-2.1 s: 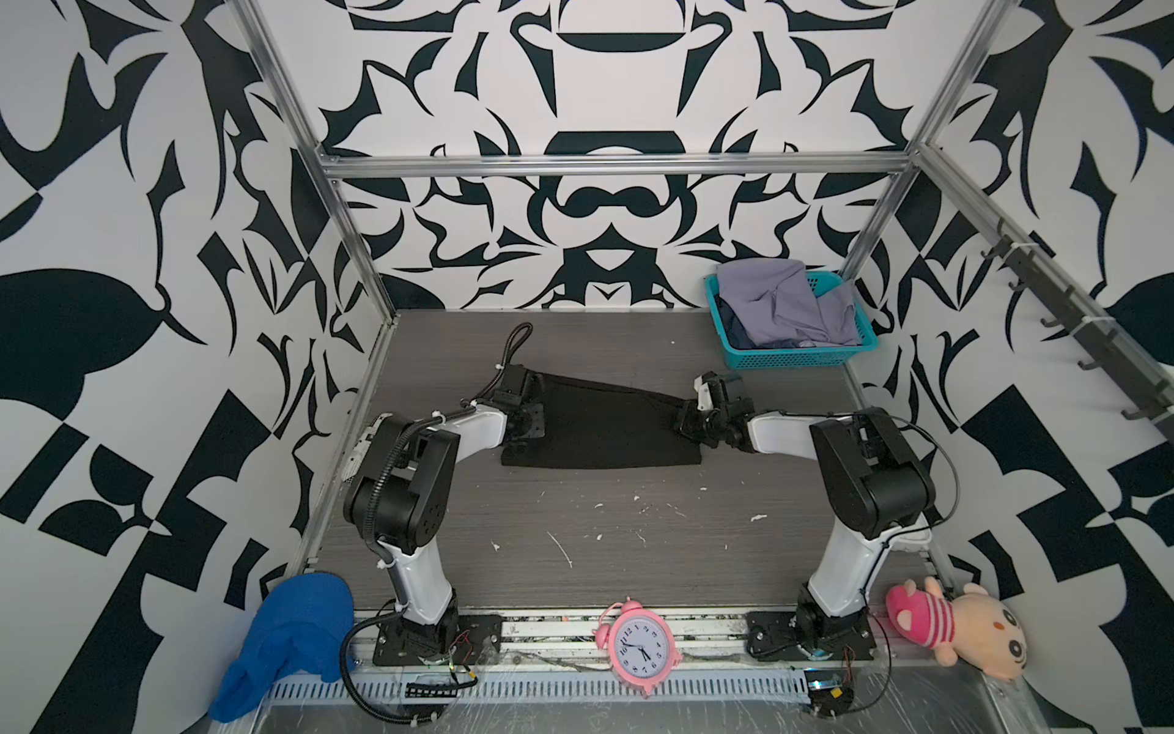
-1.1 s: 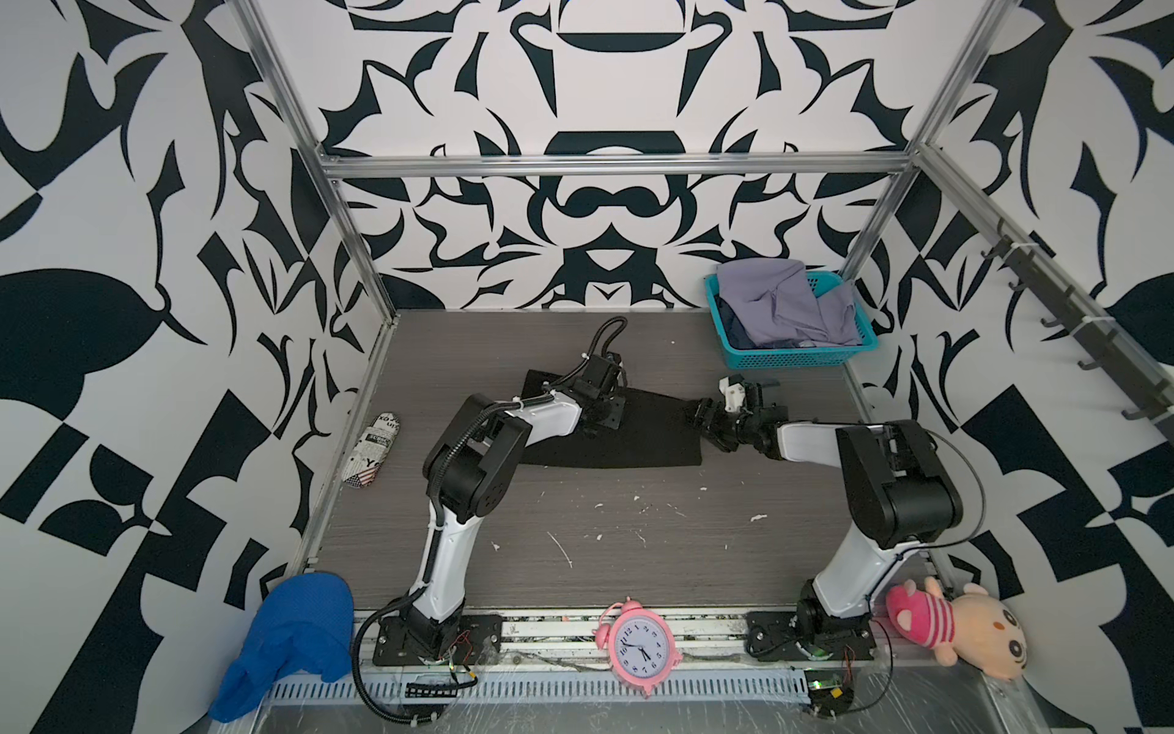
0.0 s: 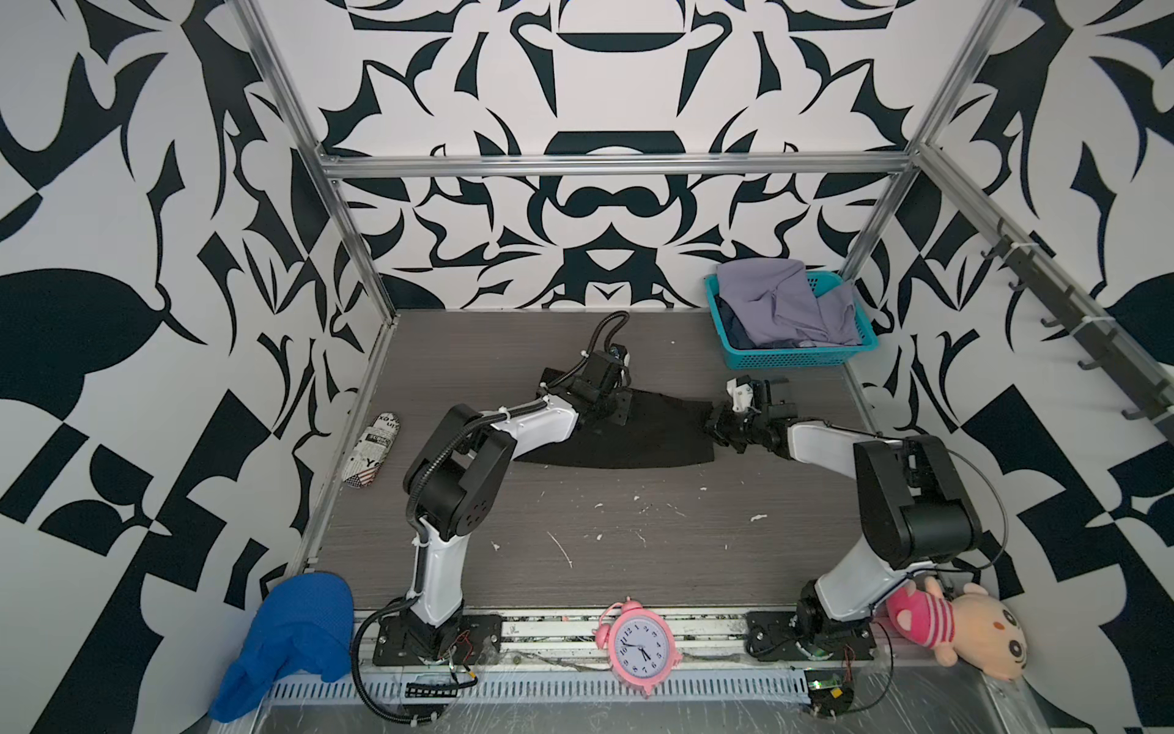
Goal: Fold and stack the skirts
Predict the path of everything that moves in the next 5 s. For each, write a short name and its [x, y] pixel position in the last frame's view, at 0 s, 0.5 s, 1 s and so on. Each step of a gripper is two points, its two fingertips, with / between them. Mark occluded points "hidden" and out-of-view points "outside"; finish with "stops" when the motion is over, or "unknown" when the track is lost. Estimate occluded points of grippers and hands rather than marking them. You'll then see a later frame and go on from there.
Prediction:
black skirt: [614, 424] [631, 420] [634, 418] [637, 418] [638, 420] [640, 423] [640, 425] [637, 426] [627, 428] [610, 434] [600, 439]
robot's left gripper: [616, 395]/[631, 399] [637, 415]/[650, 419] [617, 393]/[636, 398] [634, 440]/[639, 441] [649, 452]/[654, 454] [661, 449]/[666, 451] [661, 452]/[667, 455] [580, 424]/[591, 424] [581, 438]/[590, 438] [567, 439]/[581, 439] [536, 449]/[564, 437]
robot's right gripper: [695, 424]/[696, 425] [701, 411]/[701, 411] [699, 393]/[700, 393] [702, 392]/[702, 392] [697, 388]/[698, 388] [697, 386]/[698, 386] [701, 383]/[701, 383] [700, 379]/[700, 379] [665, 380]/[665, 380] [615, 386]/[616, 386] [616, 388]/[617, 388]

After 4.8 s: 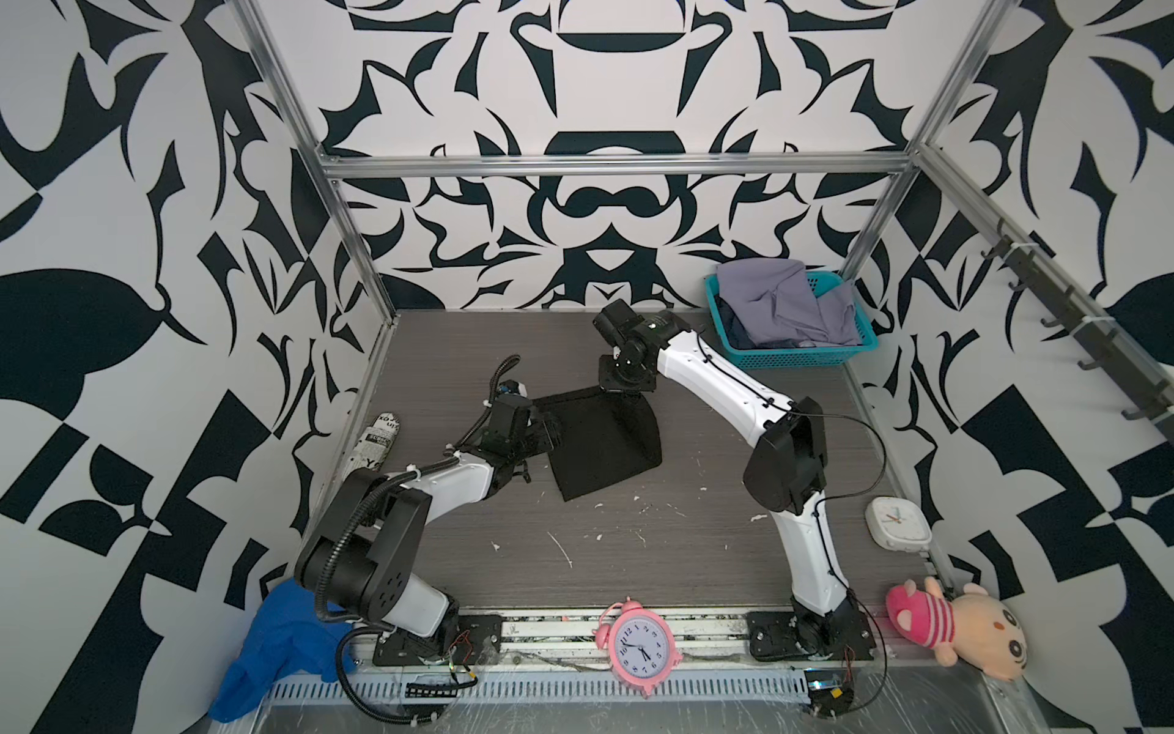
robot's left gripper: [536, 431]/[561, 423] [565, 437]/[576, 433] [571, 435]/[580, 431] [548, 438]/[568, 431] [513, 416]/[535, 410] [559, 403]/[570, 401] [543, 410]/[553, 407] [556, 379]/[568, 377] [549, 410]/[559, 407] [555, 383]/[569, 380] [562, 445]/[570, 443]
robot's right gripper: [615, 389]/[616, 389] [615, 389]/[616, 389] [591, 408]/[592, 408] [552, 410]/[570, 411] [615, 380]/[621, 381] [607, 429]/[607, 429] [612, 437]/[613, 438] [585, 383]/[591, 385] [582, 394]/[588, 396] [596, 388]/[602, 390] [605, 448]/[609, 450]

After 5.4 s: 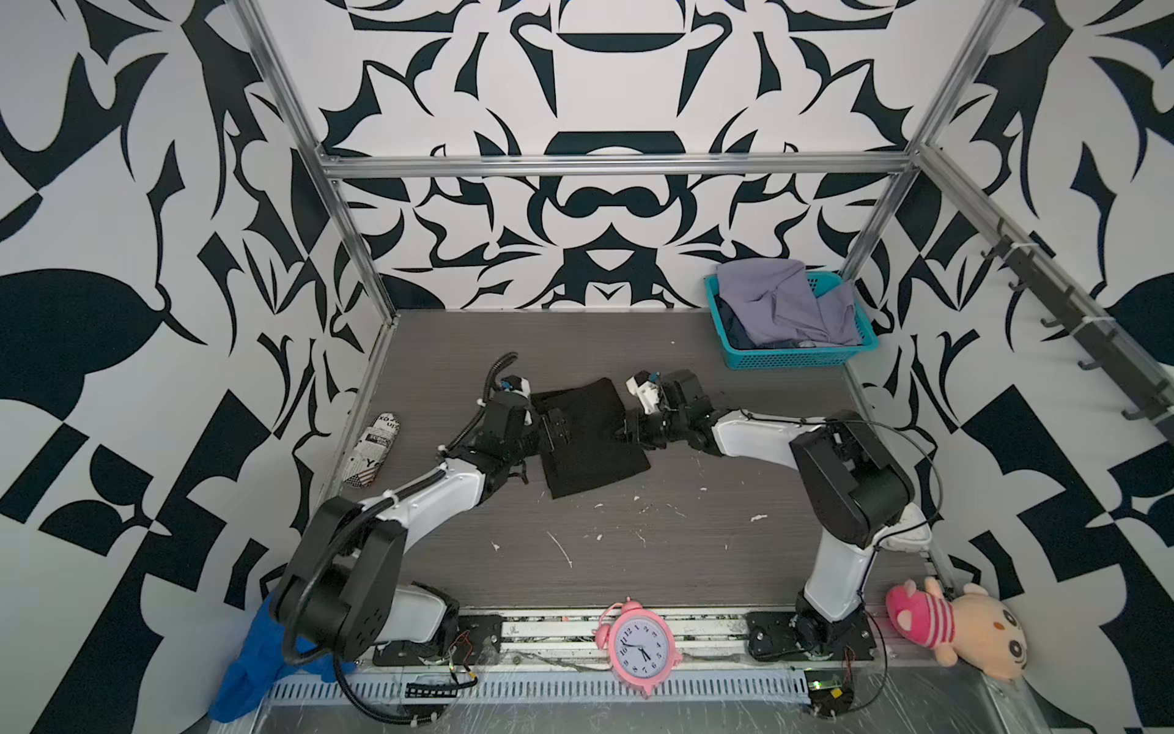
black skirt: [591, 437] [592, 437] [593, 437] [587, 431] [548, 388] [486, 367] [449, 355] [434, 348] [429, 344] stops
robot's left gripper: [533, 429]/[568, 419] [521, 449]/[554, 431] [549, 435]/[567, 426] [549, 430]/[551, 429] [516, 365]/[519, 365] [457, 339]/[460, 340] [414, 330]/[417, 332] [394, 322]/[397, 322] [395, 319]/[399, 319] [365, 310]/[407, 317] [352, 263]/[392, 267]
robot's right gripper: [606, 434]/[616, 437] [611, 411]/[638, 416] [607, 416]/[627, 421] [606, 414]/[625, 420] [605, 391]/[629, 389] [604, 390]/[628, 386] [603, 397]/[626, 395] [603, 398]/[626, 396] [605, 400]/[627, 399] [605, 397]/[628, 396] [612, 393]/[634, 390]

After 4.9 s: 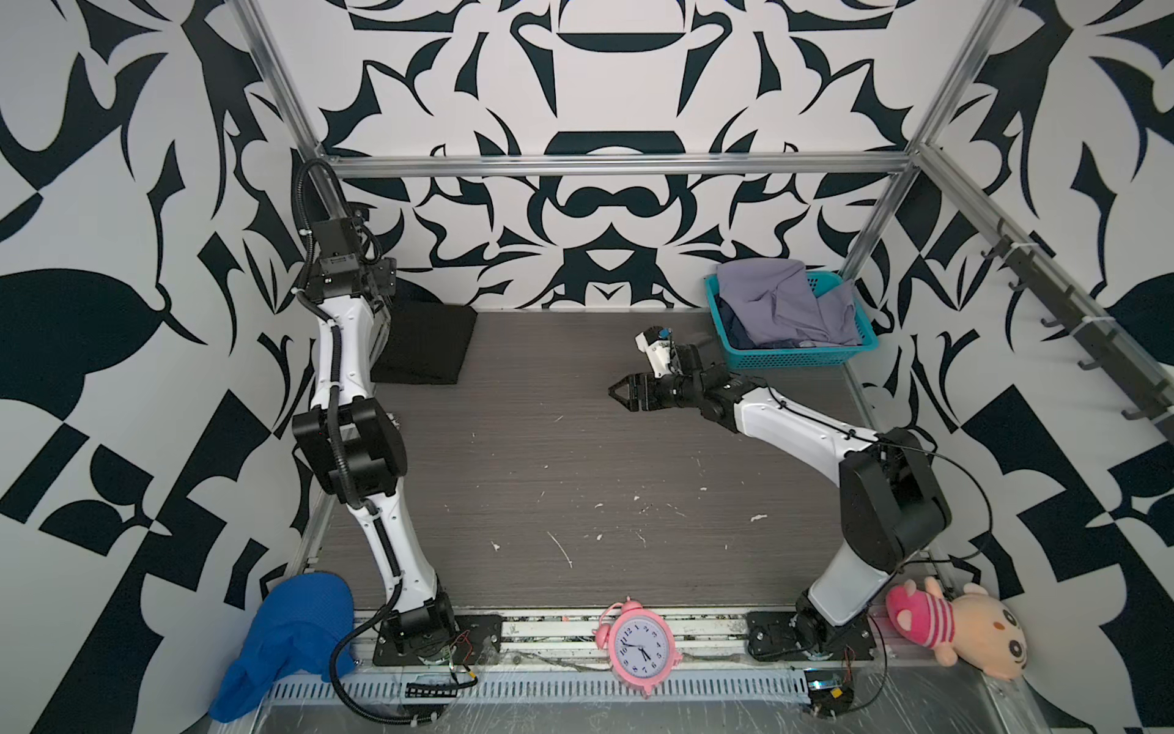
lavender skirt: [787, 305] [787, 305] [787, 305] [787, 305] [787, 305] [788, 304] [787, 282] [785, 279] [785, 297] stops
robot's left gripper: [341, 264]/[384, 269] [479, 303]/[525, 309] [618, 323]/[657, 337] [647, 340]/[684, 355] [643, 343]/[680, 359] [641, 344]/[679, 361] [638, 348]/[676, 364] [627, 347]/[666, 363] stops
robot's right gripper: [610, 392]/[632, 389] [645, 371]/[665, 371] [745, 298]/[775, 310] [756, 301]/[789, 311] [732, 307]/[761, 311] [736, 307]/[745, 308] [764, 269]/[764, 269] [776, 251]/[776, 251] [759, 291]/[770, 291] [780, 279]/[794, 281] [772, 283]/[789, 286]

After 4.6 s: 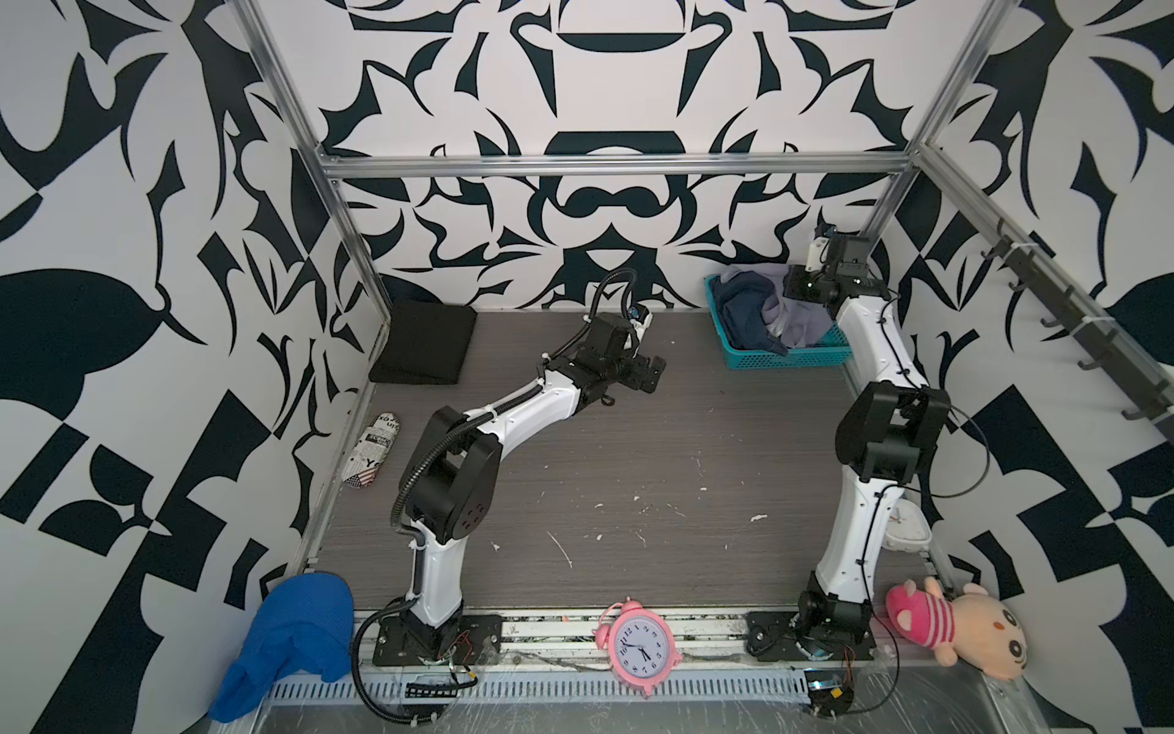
lavender skirt: [787, 305] [786, 306] [786, 306] [787, 306] [787, 306] [787, 305] [792, 295] [801, 278] [787, 294] [733, 347] [666, 399]
robot's left gripper: [624, 345]/[663, 362] [625, 345]/[664, 362] [625, 345]/[664, 362] [625, 345]/[664, 362] [625, 345]/[664, 362] [625, 345]/[664, 362] [623, 344]/[663, 361] [607, 325]/[651, 343] [586, 327]/[631, 352] [541, 341]/[586, 370] [562, 362]/[597, 403]
robot's right gripper: [784, 278]/[795, 280] [768, 287]/[785, 290] [767, 293]/[781, 296] [781, 289]/[795, 292] [769, 295]/[785, 300] [774, 298]/[778, 299] [785, 280]/[786, 280] [808, 241]/[808, 241] [824, 201]/[825, 201] [699, 302]/[699, 302] [652, 341]/[652, 341]

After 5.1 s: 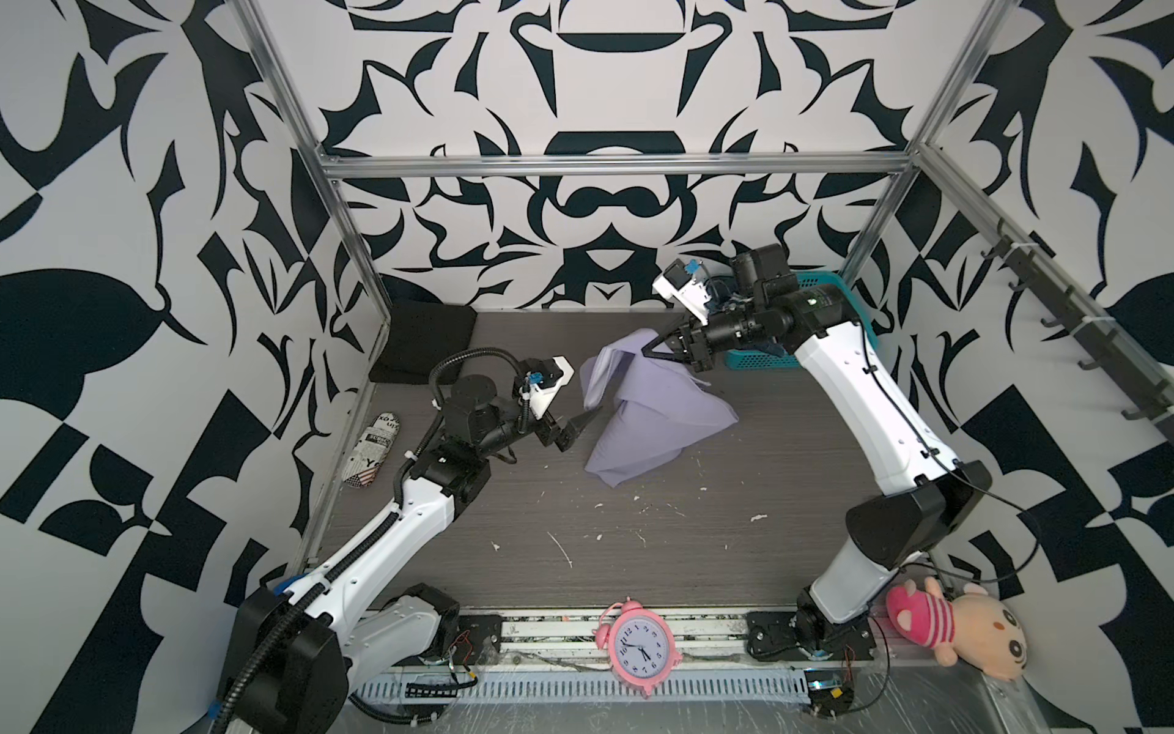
lavender skirt: [653, 409] [646, 413] [638, 416] [635, 417] [622, 433] [606, 437] [555, 429] [580, 411] [598, 412] [624, 371] [614, 345]
robot's left gripper: [566, 362]/[600, 403] [593, 369]/[620, 416] [593, 382]/[601, 392] [570, 366]/[571, 367] [560, 365]/[561, 366] [556, 349]/[557, 349] [550, 316]/[551, 316] [584, 283]/[585, 284] [568, 274]/[569, 275] [538, 273]/[539, 273] [508, 258]/[509, 258]
robot's right gripper: [644, 350]/[644, 350] [636, 350]/[636, 349] [633, 353]/[633, 352] [637, 356]/[637, 356] [630, 367]/[638, 354] [628, 397]/[635, 381] [620, 410]/[621, 382] [573, 414]/[579, 388] [591, 389]/[592, 388] [650, 320]/[650, 320] [619, 264]/[620, 264]

